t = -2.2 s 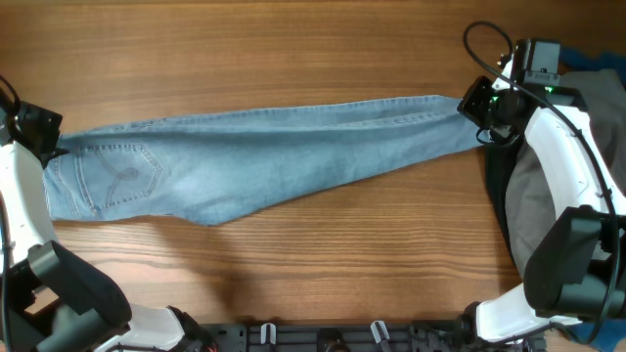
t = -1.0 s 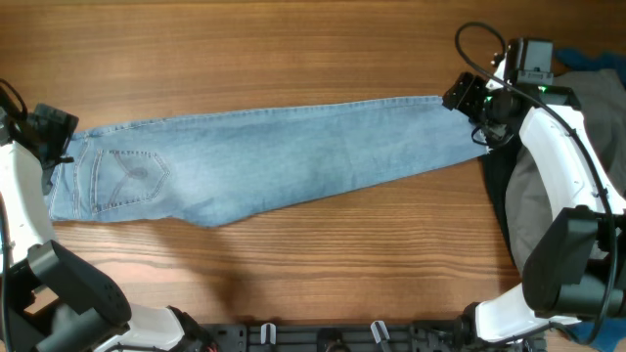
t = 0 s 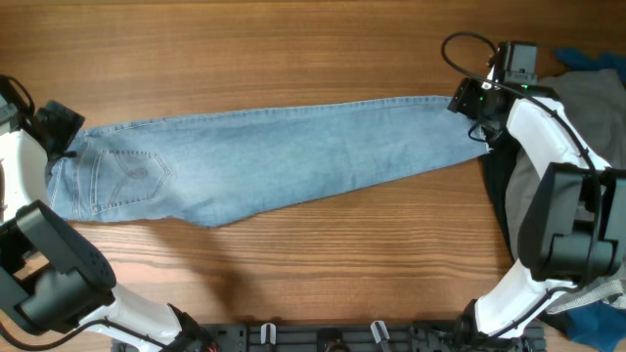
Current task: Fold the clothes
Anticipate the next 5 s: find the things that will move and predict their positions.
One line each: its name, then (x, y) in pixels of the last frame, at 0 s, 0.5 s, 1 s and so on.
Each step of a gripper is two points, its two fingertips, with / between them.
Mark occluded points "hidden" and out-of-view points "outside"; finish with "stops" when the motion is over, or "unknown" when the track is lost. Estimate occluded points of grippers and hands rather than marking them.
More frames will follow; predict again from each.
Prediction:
robot's left gripper: (45, 162)/(70, 122) (44, 160)/(69, 120) (46, 163)/(72, 123) (47, 164)/(72, 124) (47, 164)/(73, 125) (48, 165)/(74, 126) (49, 166)/(74, 127) (49, 166)/(74, 127) (38, 155)/(68, 118) (41, 160)/(71, 127) (46, 166)/(73, 137)
robot's right gripper: (456, 98)/(481, 110) (455, 108)/(473, 116) (457, 92)/(477, 99) (459, 102)/(473, 105) (468, 106)/(469, 106) (481, 81)/(481, 81) (490, 68)/(490, 68) (475, 74)/(493, 78) (437, 106)/(477, 116) (432, 114)/(471, 125) (430, 122)/(469, 133)

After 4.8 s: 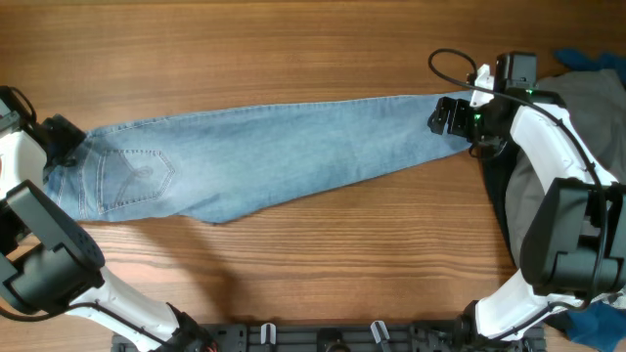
robot's left gripper: (45, 167)/(73, 137) (43, 167)/(71, 138) (41, 167)/(71, 136) (40, 166)/(63, 141) (52, 163)/(62, 152) (50, 159)/(50, 159) (24, 161)/(37, 144) (43, 171)/(62, 145) (54, 154)/(54, 154) (35, 164)/(52, 140) (58, 154)/(58, 154)

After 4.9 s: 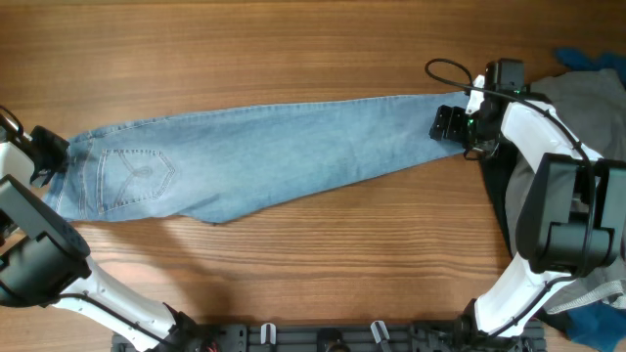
light blue jeans: (246, 155) (246, 155) (246, 155) (245, 157) (241, 158) (240, 157) (239, 156) (239, 155) (239, 155) (231, 157) (221, 158)
robot's left gripper: (57, 154)/(58, 154) (46, 165)/(63, 140) (53, 159)/(60, 149) (57, 153)/(57, 152) (41, 156)/(41, 155) (32, 140)/(32, 140) (15, 168)/(35, 128) (66, 174)/(93, 133) (93, 172)/(122, 135) (86, 181)/(112, 145) (63, 191)/(82, 152)
robot's right gripper: (431, 133)/(468, 145) (431, 133)/(468, 145) (431, 133)/(468, 145) (431, 133)/(468, 145) (430, 133)/(466, 145) (428, 133)/(463, 145) (438, 124)/(478, 135) (458, 118)/(499, 115) (440, 128)/(475, 126) (439, 129)/(474, 127) (438, 134)/(473, 133)

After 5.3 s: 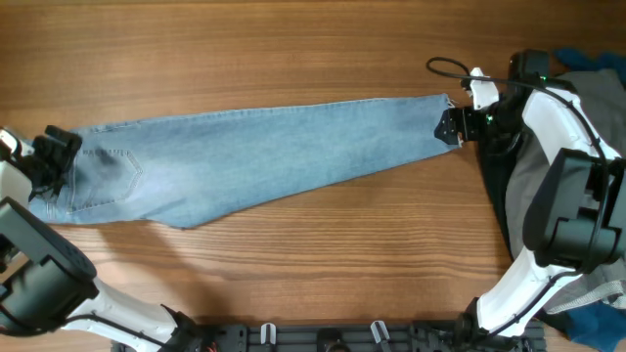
light blue jeans: (216, 159) (216, 159) (216, 159) (216, 159) (262, 152) (245, 158) (235, 160) (230, 161) stops
robot's left gripper: (63, 175)/(81, 136) (104, 166)/(130, 130) (115, 173)/(143, 138) stops
robot's right gripper: (436, 134)/(470, 131) (422, 130)/(456, 123) (422, 136)/(443, 132) (436, 134)/(436, 134) (483, 118)/(484, 118) (395, 124)/(396, 124) (325, 142)/(326, 142) (300, 146)/(301, 146) (289, 150)/(289, 149) (270, 150)/(274, 149) (252, 150)/(290, 143)

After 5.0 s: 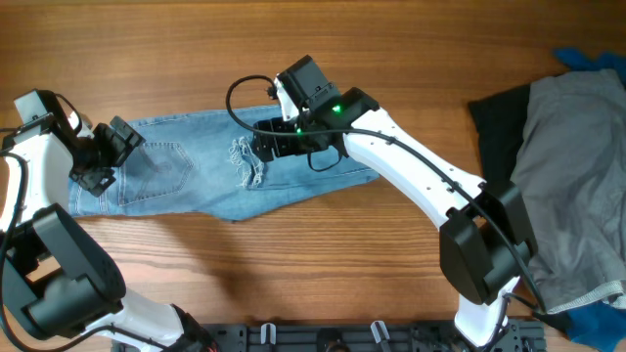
light blue jeans: (226, 161) (225, 161) (223, 160) (224, 160) (218, 159) (196, 145) (223, 139) (242, 144) (238, 148) (236, 151) (235, 155)
robot's left gripper: (117, 176)/(144, 140) (95, 174)/(125, 139) (52, 191)/(78, 156) (87, 178)/(92, 173) (78, 172)/(78, 171) (26, 106)/(27, 105) (202, 67)/(203, 67) (248, 90)/(276, 83) (211, 77)/(257, 62) (186, 109)/(229, 94) (189, 147)/(231, 134)
robot's right gripper: (252, 150)/(290, 143) (307, 155)/(353, 147) (347, 142)/(393, 140) (348, 140)/(395, 138) (389, 125)/(436, 128) (417, 120)/(463, 125) (417, 122)/(463, 126) (415, 125)/(461, 127) (382, 134)/(420, 136) (303, 145)/(311, 142) (300, 181)/(307, 178)

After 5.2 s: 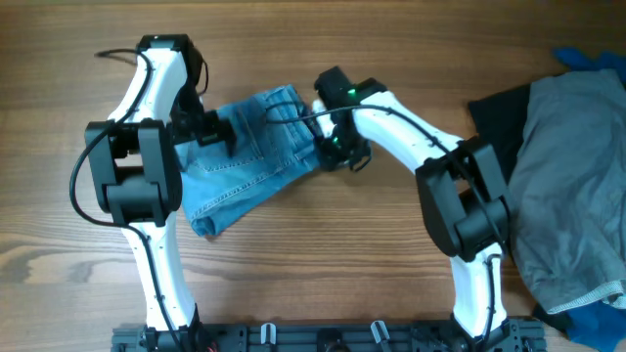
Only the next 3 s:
light blue jeans: (235, 156) (235, 156) (235, 156) (242, 165) (266, 166) (292, 160) (300, 158)
robot's left gripper: (186, 170)/(230, 157) (187, 118)/(232, 103) (190, 105)/(232, 99) (191, 141)/(232, 133) (207, 182)/(247, 167) (206, 142)/(244, 129) (231, 126)/(265, 117)
robot's right gripper: (324, 169)/(335, 166) (374, 142)/(396, 140) (313, 151)/(322, 153) (267, 164)/(283, 161) (297, 143)/(324, 136) (366, 132)/(401, 128) (381, 120)/(422, 116)

